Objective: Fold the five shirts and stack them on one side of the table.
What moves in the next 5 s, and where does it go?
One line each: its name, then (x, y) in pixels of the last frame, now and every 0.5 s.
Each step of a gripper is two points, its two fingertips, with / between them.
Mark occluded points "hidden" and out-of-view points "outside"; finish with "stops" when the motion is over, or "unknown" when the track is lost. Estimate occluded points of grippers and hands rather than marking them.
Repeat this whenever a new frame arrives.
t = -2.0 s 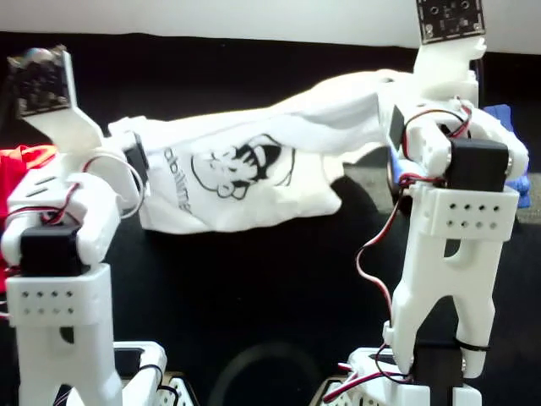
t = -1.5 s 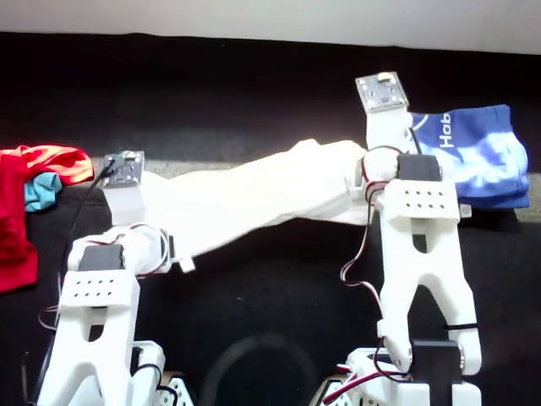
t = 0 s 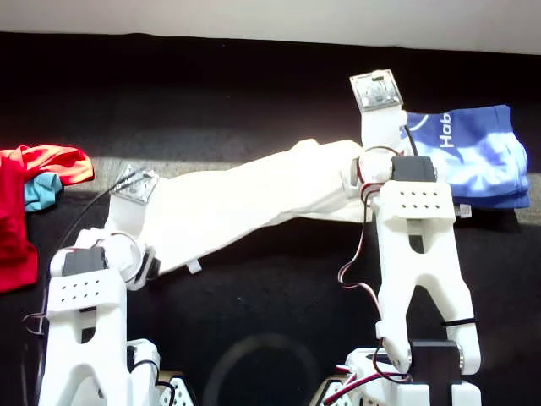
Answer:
white printed T-shirt: (243, 201) (244, 201) (245, 201) (245, 201) (245, 201) (254, 184) (263, 167) (270, 177) (278, 203) (283, 222) (284, 217)
left gripper: (150, 250)/(118, 239) (161, 256)/(129, 244) (167, 259)/(140, 249) (167, 258)/(150, 252) (167, 257)/(161, 255) (139, 212)/(132, 211) (111, 166)/(103, 166) (77, 151)/(68, 151) (38, 155)/(30, 155) (7, 158)/(0, 158) (11, 166)/(2, 166)
right gripper: (366, 177)/(374, 175) (366, 177)/(374, 175) (366, 177)/(374, 175) (366, 177)/(374, 175) (366, 177)/(374, 175) (382, 132)/(395, 134) (398, 88)/(416, 92) (429, 86)/(452, 97) (472, 111)/(498, 134) (505, 132)/(534, 163) (505, 143)/(533, 174)

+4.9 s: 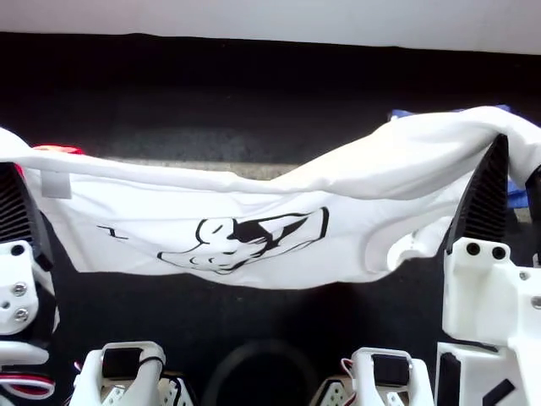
white printed T-shirt: (283, 208) (287, 252) (279, 220) (270, 210) (267, 216) (264, 223) (263, 231) (266, 240) (267, 245) stops
left gripper: (10, 162)/(2, 162) (14, 186)/(3, 186) (86, 153)/(75, 151) (140, 125)/(133, 125) (143, 136)/(136, 136) (146, 147)/(139, 146) (151, 177)/(144, 175) (155, 230)/(149, 227) (155, 263)/(149, 260) (156, 272)/(150, 269) (157, 278)/(142, 266)
right gripper: (502, 134)/(531, 164) (515, 183)/(539, 214) (439, 89)/(462, 102) (375, 83)/(388, 86) (364, 105)/(375, 107) (353, 127)/(363, 127) (349, 158)/(357, 158) (354, 213)/(362, 211) (360, 264)/(368, 261) (365, 279)/(374, 277) (362, 285)/(381, 277)

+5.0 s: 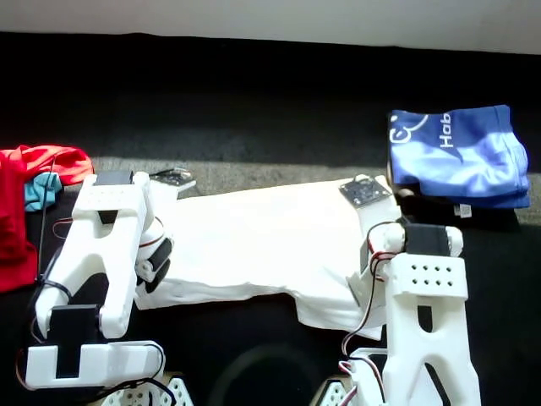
white printed T-shirt: (267, 249) (265, 250) (265, 250) (264, 243) (261, 233) stops
left gripper: (157, 278)/(142, 266) (150, 266)/(128, 245) (152, 238)/(131, 226) (149, 211)/(128, 206) (142, 191)/(123, 187) (139, 186)/(119, 182) (139, 213)/(119, 209) (150, 255)/(129, 252) stops
right gripper: (362, 285)/(381, 277) (361, 270)/(385, 261) (350, 229)/(373, 223) (342, 197)/(364, 192) (338, 178)/(359, 173) (338, 175)/(361, 171) (331, 218)/(355, 211) (307, 285)/(331, 273) (309, 303)/(336, 287) (310, 321)/(340, 302) (315, 310)/(334, 298)

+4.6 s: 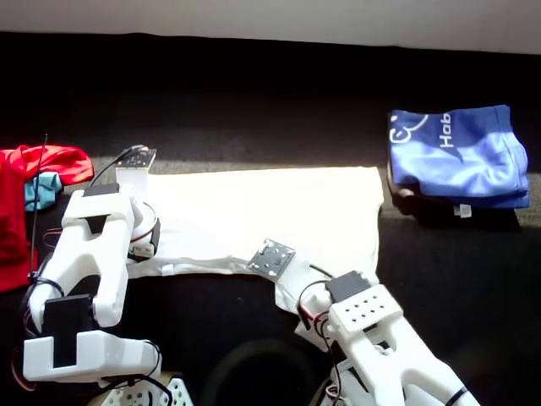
white printed T-shirt: (260, 232) (258, 229) (256, 226) (253, 222) (249, 218) stops
left gripper: (150, 255)/(129, 253) (150, 255)/(129, 253) (150, 255)/(129, 253) (150, 255)/(129, 253) (150, 255)/(129, 253) (150, 255)/(129, 253) (150, 255)/(129, 253) (139, 242)/(111, 242) (139, 232)/(102, 232) (147, 233)/(108, 231) (147, 234)/(132, 232)
right gripper: (309, 323)/(336, 306) (317, 307)/(334, 296) (324, 291)/(331, 287) (325, 236)/(333, 233) (325, 181)/(334, 178) (307, 197)/(321, 191) (290, 212)/(309, 204) (287, 215)/(309, 205) (292, 217)/(314, 206) (301, 223)/(323, 213) (335, 241)/(358, 233)

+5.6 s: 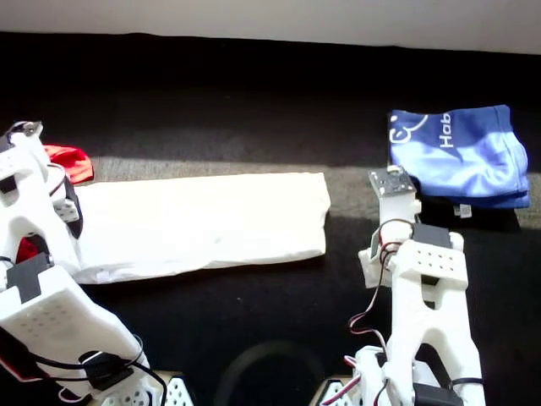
white printed T-shirt: (194, 225) (219, 221) (245, 218) (265, 215) (267, 211) (267, 211) (267, 211) (269, 211) (267, 211) (262, 211) (260, 211)
left gripper: (79, 235)/(70, 237) (157, 220)/(150, 220) (236, 204)/(229, 202) (306, 199)/(299, 195) (322, 201)/(295, 183) (300, 174)/(276, 162) (304, 173)/(284, 164) (303, 178)/(284, 170) (222, 174)/(202, 169) (207, 184)/(192, 179) (197, 176)/(180, 172)
right gripper: (372, 274)/(396, 272) (373, 279)/(398, 279) (374, 285)/(399, 286) (375, 289)/(400, 291) (375, 289)/(400, 291) (375, 289)/(400, 291) (375, 289)/(400, 291) (379, 278)/(403, 280) (378, 240)/(403, 242) (310, 266)/(335, 258) (311, 248)/(336, 240)

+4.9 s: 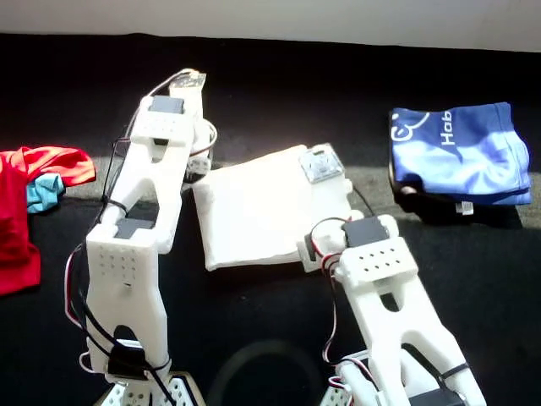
white printed T-shirt: (260, 211) (260, 211) (260, 211) (271, 204) (313, 178) (399, 133) (445, 129) (455, 134) (457, 139) (457, 144) (457, 144)
left gripper: (200, 180)/(184, 176) (183, 159)/(165, 156) (172, 189)/(156, 186) (158, 192)/(142, 188) (159, 191)/(143, 187) (159, 190)/(143, 186) (159, 189)/(143, 186) (159, 189)/(143, 186) (157, 189)/(141, 186) (109, 190)/(89, 191) outside
right gripper: (312, 256)/(336, 248) (306, 216)/(332, 211) (291, 200)/(330, 198) (295, 197)/(322, 195) (338, 167)/(350, 166) (406, 130)/(415, 131) (467, 123)/(476, 126) (485, 129)/(495, 132) (491, 133)/(509, 138) (486, 120)/(520, 127) (471, 97)/(508, 105)

